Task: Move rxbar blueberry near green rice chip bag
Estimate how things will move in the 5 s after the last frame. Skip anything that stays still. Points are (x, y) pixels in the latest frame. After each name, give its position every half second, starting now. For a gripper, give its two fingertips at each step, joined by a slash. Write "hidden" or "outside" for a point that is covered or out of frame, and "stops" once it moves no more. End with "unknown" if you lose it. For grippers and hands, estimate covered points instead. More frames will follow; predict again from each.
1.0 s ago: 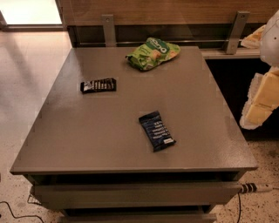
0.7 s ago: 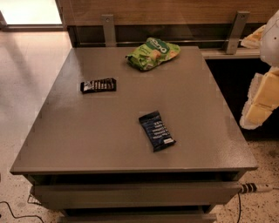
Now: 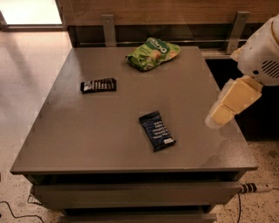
blue rxbar blueberry bar: (157, 131) (157, 131) (157, 131) (157, 131) (157, 131) (157, 131) (157, 131) (157, 131) (157, 131) (160, 130) (169, 125)
robot gripper with yellow fingers: (211, 123)/(232, 57) (185, 122)/(216, 70) (158, 122)/(200, 83) (153, 122)/(196, 85) (148, 129)/(191, 93) (142, 135)/(187, 98) (135, 141)/(182, 104) (133, 144)/(180, 107) (139, 142)/(185, 107) (148, 137)/(184, 112) (160, 131)/(176, 120)

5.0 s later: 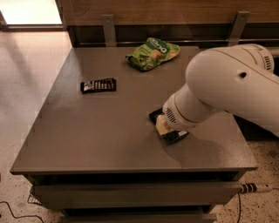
blue rxbar blueberry bar: (169, 125) (169, 121) (172, 109) (173, 81) (175, 52) (173, 41) (173, 42) (176, 50) (180, 56) (181, 61) (176, 63)
robot gripper with yellow fingers: (160, 131)/(176, 120) (162, 127)/(177, 116) (164, 116)/(180, 105) (166, 88)/(181, 76) (168, 58)/(183, 47) (166, 46)/(180, 36) (166, 45)/(180, 37) (169, 52)/(182, 45) (174, 59)/(186, 52) (175, 64)/(188, 56) (171, 65)/(185, 58)

